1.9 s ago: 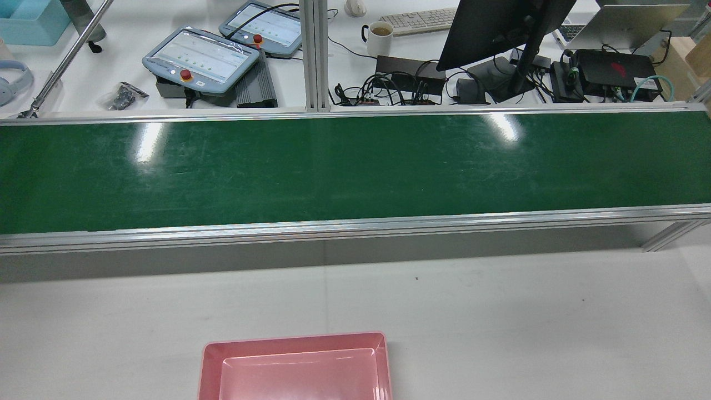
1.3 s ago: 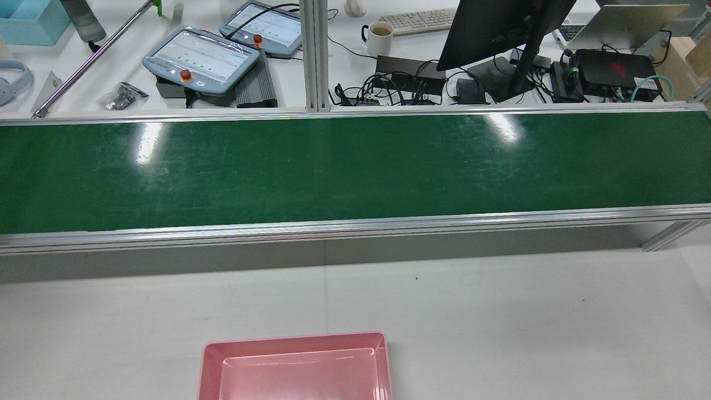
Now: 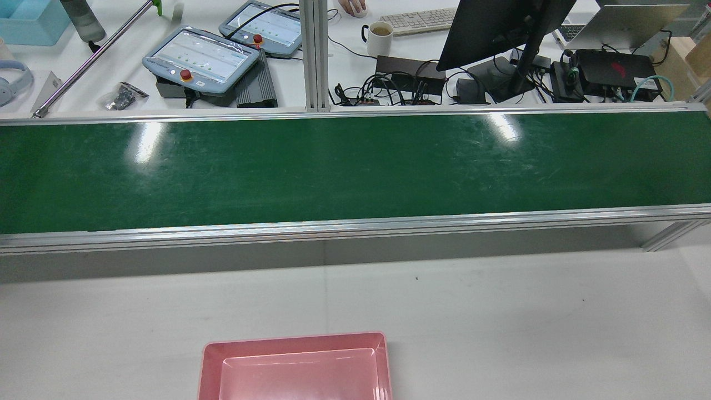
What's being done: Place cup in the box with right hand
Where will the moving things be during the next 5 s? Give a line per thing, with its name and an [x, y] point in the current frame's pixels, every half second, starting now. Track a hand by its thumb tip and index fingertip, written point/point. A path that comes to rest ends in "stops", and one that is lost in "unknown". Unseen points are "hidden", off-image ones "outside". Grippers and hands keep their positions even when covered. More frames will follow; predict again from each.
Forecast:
light blue plastic cup: hidden hidden hidden hidden [12, 144] [27, 142] [44, 141] [64, 141] [84, 140] [105, 140] [126, 139]
right robot hand: outside outside outside outside outside outside [635, 81]/[610, 60] [591, 83]/[573, 64] [538, 86]/[529, 69] [488, 92]/[486, 75] [479, 89]/[466, 77]

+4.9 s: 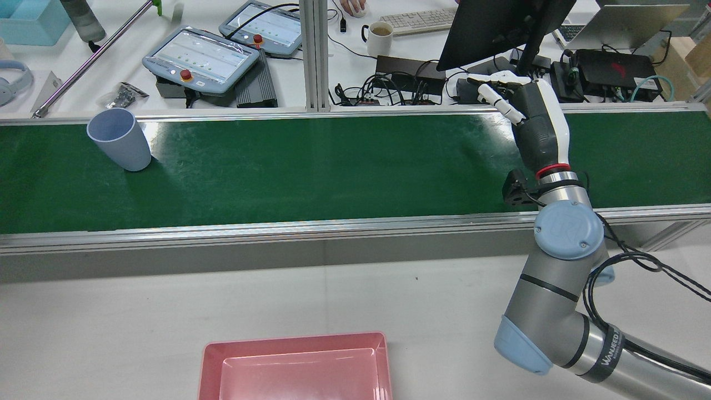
light blue plastic cup: [120, 139] [140, 138] [161, 138] [181, 137] [200, 136] [220, 135] [240, 135] [260, 134] [280, 133] [300, 133] [319, 133]
right robot hand: [480, 88]/[468, 77] [477, 91]/[463, 78] [474, 96]/[460, 78] [468, 117]/[464, 67] [462, 119]/[456, 79] [454, 122]/[447, 88] [441, 128]/[435, 91] [427, 133]/[422, 93] [416, 138]/[412, 96] stops

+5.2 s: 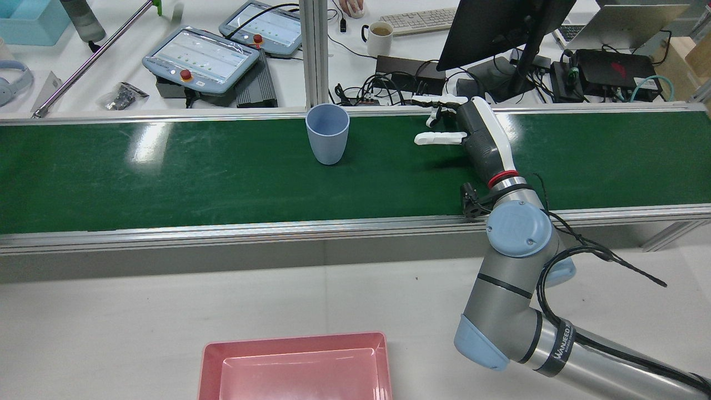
light blue plastic cup: [328, 132] [346, 132] [365, 131] [385, 131] [405, 130] [422, 130] [423, 131] [427, 130] [440, 124] [417, 144] [375, 240]
right robot hand: [416, 139]/[411, 99] [411, 143]/[408, 105] [410, 147]/[406, 107] [408, 147]/[405, 107] [407, 147]/[404, 107] [407, 147]/[406, 107] [405, 150]/[408, 108] [405, 151]/[412, 109] [417, 143]/[424, 101] [398, 175]/[394, 121] [375, 291]/[349, 225]
human hand on the left: [364, 6]/[359, 12] [364, 6]/[359, 12] [364, 6]/[359, 12] [364, 6]/[359, 12] [357, 2]/[349, 6] [341, 3]/[334, 9] outside outside outside outside outside

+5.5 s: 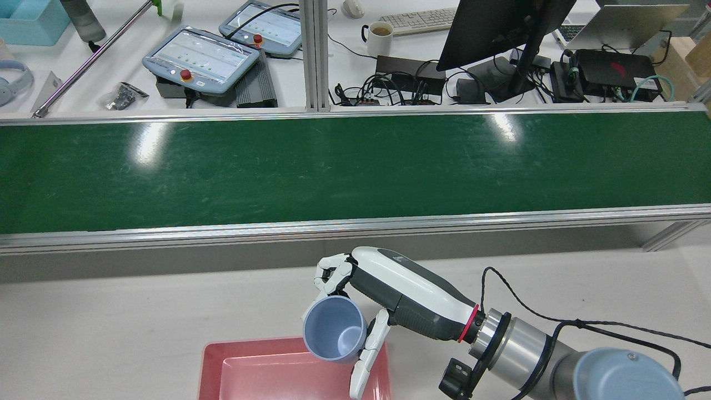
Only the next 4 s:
light blue plastic cup: [336, 329] [326, 353] [316, 377] [308, 398] hidden hidden hidden hidden hidden
right robot hand: [354, 397]/[307, 321] [337, 384]/[299, 328] [319, 372]/[292, 334] [310, 356]/[288, 333] [370, 306]/[328, 272] [519, 186]/[464, 148] [629, 76]/[588, 69] outside outside

